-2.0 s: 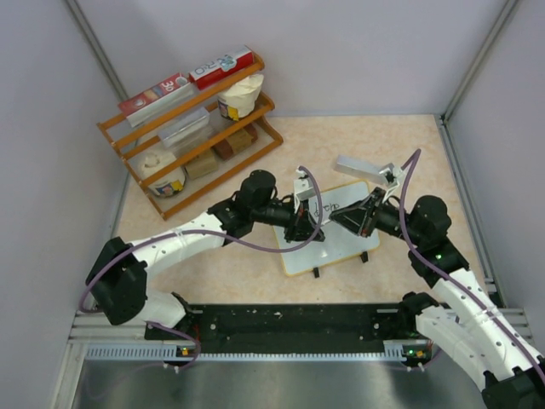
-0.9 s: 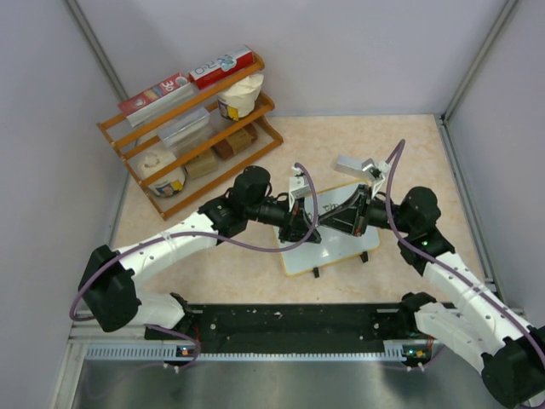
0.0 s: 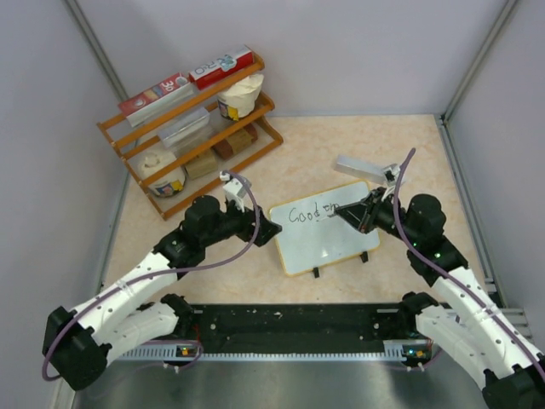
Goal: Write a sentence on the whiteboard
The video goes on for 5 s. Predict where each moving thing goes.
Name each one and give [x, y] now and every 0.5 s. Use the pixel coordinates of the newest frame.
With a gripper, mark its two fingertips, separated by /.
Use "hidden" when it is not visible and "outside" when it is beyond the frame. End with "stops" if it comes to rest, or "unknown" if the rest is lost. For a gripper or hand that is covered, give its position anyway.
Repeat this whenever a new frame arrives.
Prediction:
yellow-framed whiteboard: [326, 228] [323, 228] [321, 229] [316, 229] [312, 230] stops
marker pen: [342, 212] [347, 212] [351, 212] [354, 212] [352, 205] [348, 203] [349, 202] [350, 202] [349, 202] [344, 203] [341, 202]
robot's left gripper: [261, 216]/[280, 226] [276, 235]/[288, 239] [288, 238]/[288, 238] [277, 238]/[277, 239] [271, 238]/[272, 238] stops
robot's right gripper: [337, 208]/[338, 208] [344, 209]/[345, 209] [346, 208]/[347, 208] [347, 207]/[349, 207] [351, 199]/[352, 199] [341, 200]/[342, 200] [345, 198]/[347, 198] [346, 199]/[347, 199] [345, 199]/[346, 199] [339, 200]/[340, 200] [338, 199]/[339, 199]

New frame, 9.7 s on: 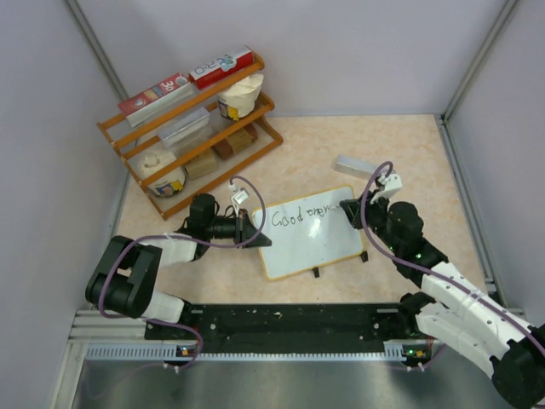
marker pen: [346, 204] [347, 207] [350, 203] [350, 202] [349, 205] [349, 208] [350, 208] [355, 206] stops
robot's right gripper: [342, 201]/[344, 201] [343, 204]/[344, 204] [347, 200]/[349, 200] [347, 199]/[348, 198] [346, 201]/[347, 201] [345, 205]/[347, 205] [342, 209]/[343, 209] [344, 206]/[346, 206] [354, 200]/[355, 200] stops

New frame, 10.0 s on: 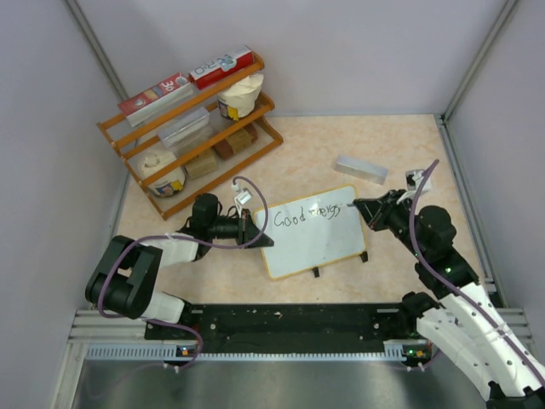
marker pen: [362, 203] [346, 214] [321, 227] [309, 231] [305, 228] [303, 230] [302, 234] [301, 238] [299, 242] [297, 237] [299, 237]
robot's right gripper: [356, 199]/[357, 199] [339, 211]/[341, 211] [314, 224]/[315, 224] [302, 227]/[303, 226] [299, 225]/[300, 225] [295, 226]/[297, 226] [294, 230]/[295, 229] [294, 235]/[295, 234] [291, 239]/[292, 238] [290, 234]/[291, 233] [292, 233]/[293, 232]

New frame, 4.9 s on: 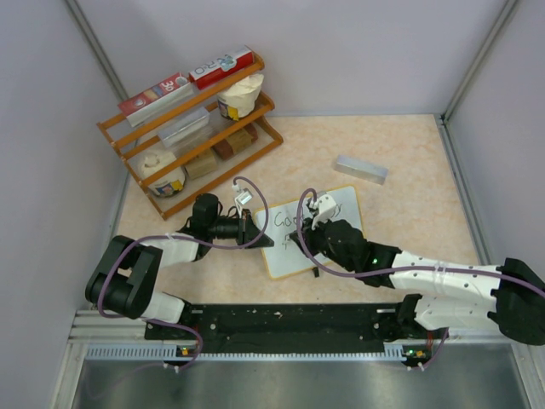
marker pen: [298, 237] [303, 234] [308, 225] [308, 226] [307, 230] [308, 232] stops
robot's right gripper: [292, 233]/[293, 232] [298, 229]/[300, 229] [305, 219]/[307, 219] [303, 223]/[305, 222] [303, 227]/[304, 226] [302, 229]/[304, 229] [304, 232]/[305, 231] [310, 227]/[311, 226] stops

